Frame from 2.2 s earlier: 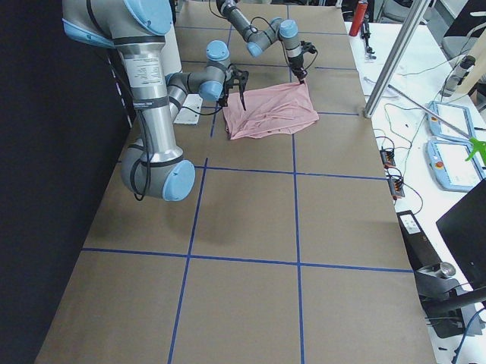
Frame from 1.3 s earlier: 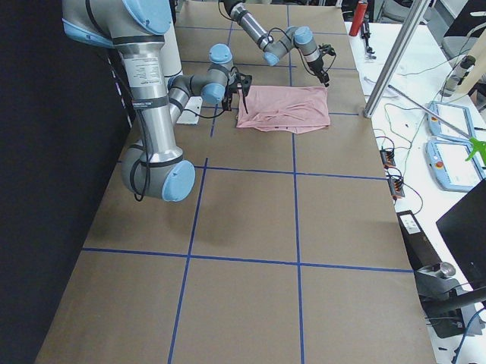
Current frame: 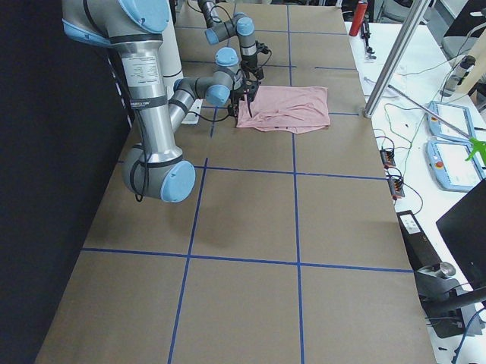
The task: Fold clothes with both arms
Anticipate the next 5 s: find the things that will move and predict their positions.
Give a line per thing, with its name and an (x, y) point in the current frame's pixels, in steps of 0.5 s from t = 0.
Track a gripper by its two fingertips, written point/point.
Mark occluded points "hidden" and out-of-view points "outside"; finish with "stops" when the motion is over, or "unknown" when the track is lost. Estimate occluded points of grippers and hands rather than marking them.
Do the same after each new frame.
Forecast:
robot's left gripper: (249, 79)/(260, 85) (238, 84)/(248, 90) (235, 85)/(244, 91) (236, 87)/(241, 91) (236, 87)/(239, 89) stops
robot's right gripper: (242, 101)/(236, 117) (243, 101)/(237, 116) (243, 100)/(237, 116) (243, 100)/(237, 116) (243, 100)/(237, 116) (244, 101)/(237, 117) (253, 105)/(243, 117) (248, 113)/(239, 123) (246, 115)/(237, 125) stops

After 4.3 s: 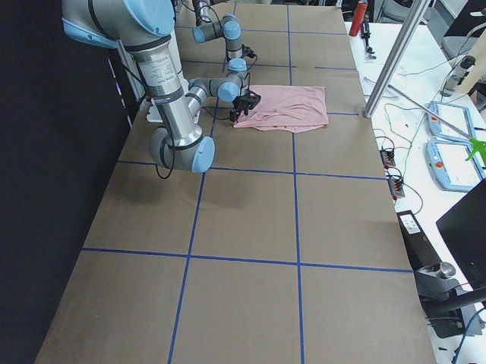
pink cloth: (283, 108) (283, 108) (283, 108) (281, 108) (277, 107) (274, 107) (273, 107) (279, 108) (286, 109) (290, 110) (291, 111)
robot's left gripper: (238, 87)/(239, 87) (238, 87)/(239, 87) (238, 87)/(238, 87) (238, 87)/(238, 87) (235, 84)/(235, 84) (223, 82)/(223, 82) (231, 75)/(231, 75) (259, 69)/(259, 69) (269, 73)/(269, 73) (276, 76)/(277, 76) (301, 76)/(302, 76)
robot's right gripper: (245, 115)/(236, 125) (245, 116)/(237, 124) (244, 118)/(242, 120) (245, 116)/(244, 117) (240, 112)/(240, 113) (231, 107)/(231, 108) (240, 106)/(239, 107) (263, 106)/(263, 107) (289, 105)/(288, 106) (301, 111)/(300, 111) (308, 114)/(307, 116)

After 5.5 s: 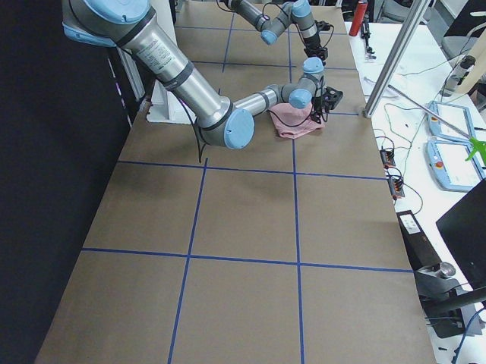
robot's left gripper: (317, 64)/(325, 66) (316, 57)/(327, 60) (319, 30)/(326, 35) (313, 4)/(314, 12) outside outside outside outside outside stops
robot's right gripper: (328, 113)/(321, 123) (333, 105)/(327, 119) (341, 119)/(341, 135) (325, 179)/(331, 200) (284, 220)/(286, 247) (266, 219)/(267, 246) (261, 224)/(260, 251) (261, 231)/(260, 259) (266, 228)/(267, 255) (268, 230)/(269, 257) (265, 236)/(265, 264)

